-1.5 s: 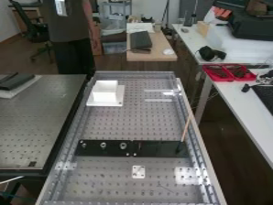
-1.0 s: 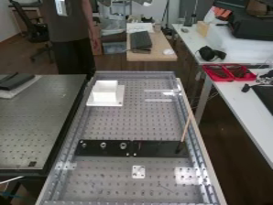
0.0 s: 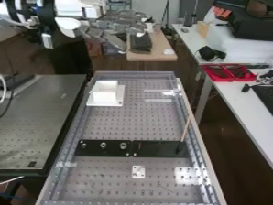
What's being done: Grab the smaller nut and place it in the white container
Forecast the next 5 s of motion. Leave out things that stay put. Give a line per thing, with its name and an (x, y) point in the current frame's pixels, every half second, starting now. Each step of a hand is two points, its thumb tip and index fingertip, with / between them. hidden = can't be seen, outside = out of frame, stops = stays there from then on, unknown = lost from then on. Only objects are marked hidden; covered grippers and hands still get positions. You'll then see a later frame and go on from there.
five-fingered robot hand: (125, 49)/(143, 32) (112, 73)/(130, 56) (99, 97)/(116, 80) (91, 114)/(108, 99) (88, 127)/(105, 113) (90, 137)/(105, 124) (93, 150)/(107, 135) (95, 153)/(109, 138) (97, 154)/(110, 139) (96, 159)/(110, 146) (95, 167)/(110, 153)
human hand, black glove on the left: outside outside (54, 8)/(62, 1) (51, 12)/(58, 6) (48, 21)/(56, 16) (49, 28)/(58, 23) (49, 34)/(59, 29) (50, 37)/(59, 31) (50, 39)/(59, 34) (50, 42)/(58, 37) (50, 44)/(58, 40)
human hand, bare on the right: (91, 46)/(94, 51) (86, 43)/(88, 49) (80, 41)/(82, 46) (75, 36)/(77, 41) outside outside outside outside outside outside outside

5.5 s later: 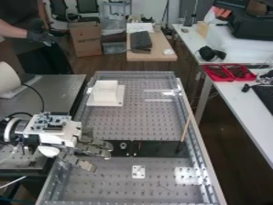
five-fingered robot hand: (95, 170)/(110, 156) (96, 170)/(110, 156) (96, 170)/(111, 156) (97, 170)/(111, 156) (97, 169)/(112, 155) (98, 169)/(112, 155) (99, 169)/(113, 155) (100, 166)/(114, 151) (103, 147)/(116, 132) (100, 108)/(116, 97) (96, 78)/(120, 74)
human hand, black glove on the left: (50, 45)/(57, 41) (50, 45)/(58, 41) (51, 45)/(58, 41) (51, 46)/(58, 42) (51, 46)/(58, 42) (51, 46)/(58, 42) (52, 46)/(58, 41) (52, 43)/(59, 39) (53, 33)/(60, 28) (58, 18)/(66, 12) (65, 14)/(75, 8)

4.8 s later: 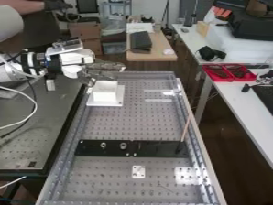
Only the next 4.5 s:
five-fingered robot hand: (92, 84)/(116, 78) (102, 69)/(126, 68) (103, 76)/(127, 78) (102, 81)/(126, 84) (111, 75)/(128, 71) (131, 61)/(143, 47) (140, 54)/(158, 36) (145, 51)/(166, 31) (148, 51)/(170, 30) (149, 51)/(169, 31)
human hand, black glove on the left: (63, 12)/(73, 6) (68, 16)/(78, 10) (70, 20)/(80, 15) (69, 19)/(78, 15) (65, 15)/(75, 10) outside outside outside outside outside

